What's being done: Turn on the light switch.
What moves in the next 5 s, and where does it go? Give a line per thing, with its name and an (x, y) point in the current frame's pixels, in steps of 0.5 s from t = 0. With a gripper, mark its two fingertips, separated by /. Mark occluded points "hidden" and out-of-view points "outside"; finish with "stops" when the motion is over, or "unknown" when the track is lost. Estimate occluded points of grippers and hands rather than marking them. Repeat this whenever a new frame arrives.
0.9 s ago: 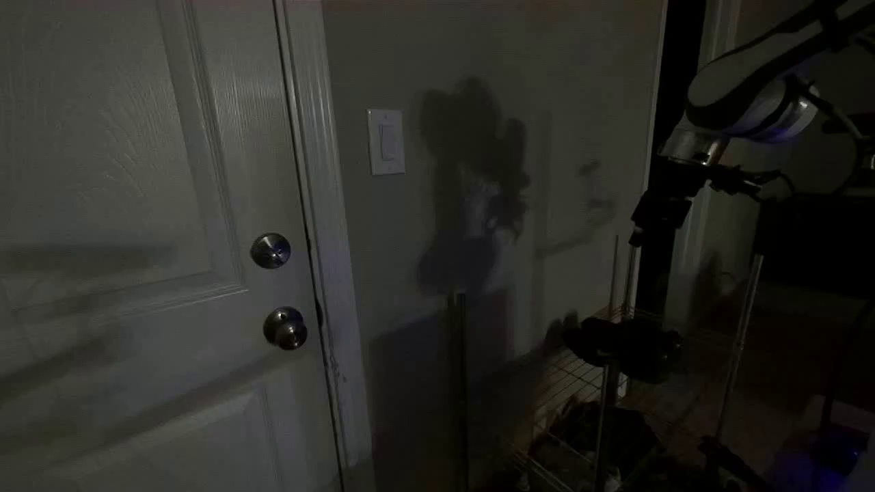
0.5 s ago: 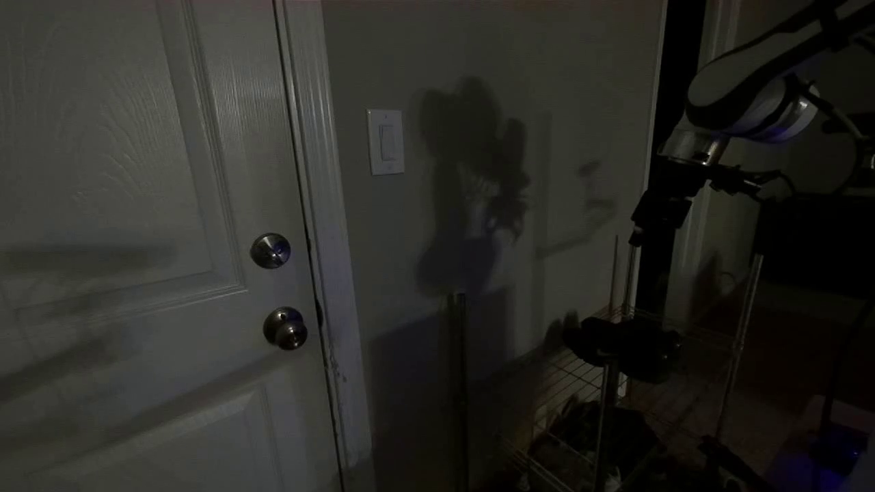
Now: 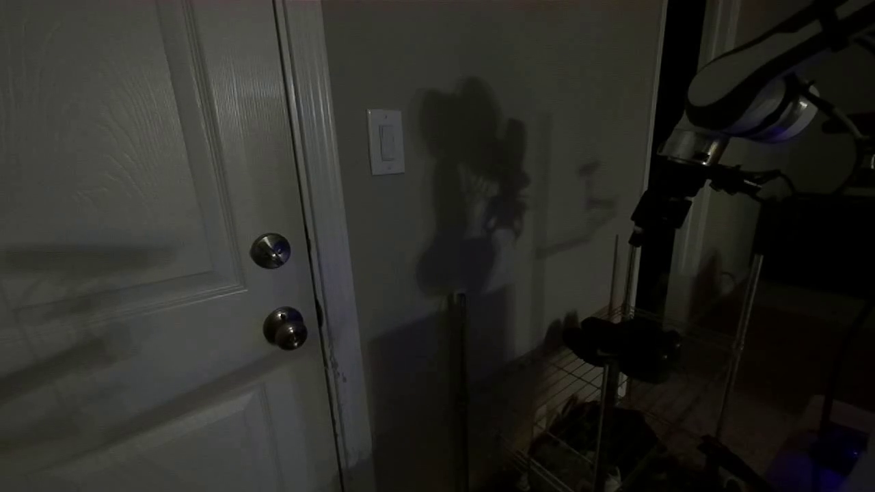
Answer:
gripper: (657, 246)/(635, 246) (629, 225)/(610, 226) (581, 192)/(569, 196) (565, 182)/(555, 188) (565, 182)/(555, 188) (556, 183)/(548, 190) (509, 173)/(500, 183) (460, 163)/(451, 169) (431, 153)/(430, 153) (413, 139)/(413, 139) (396, 137)/(396, 137)

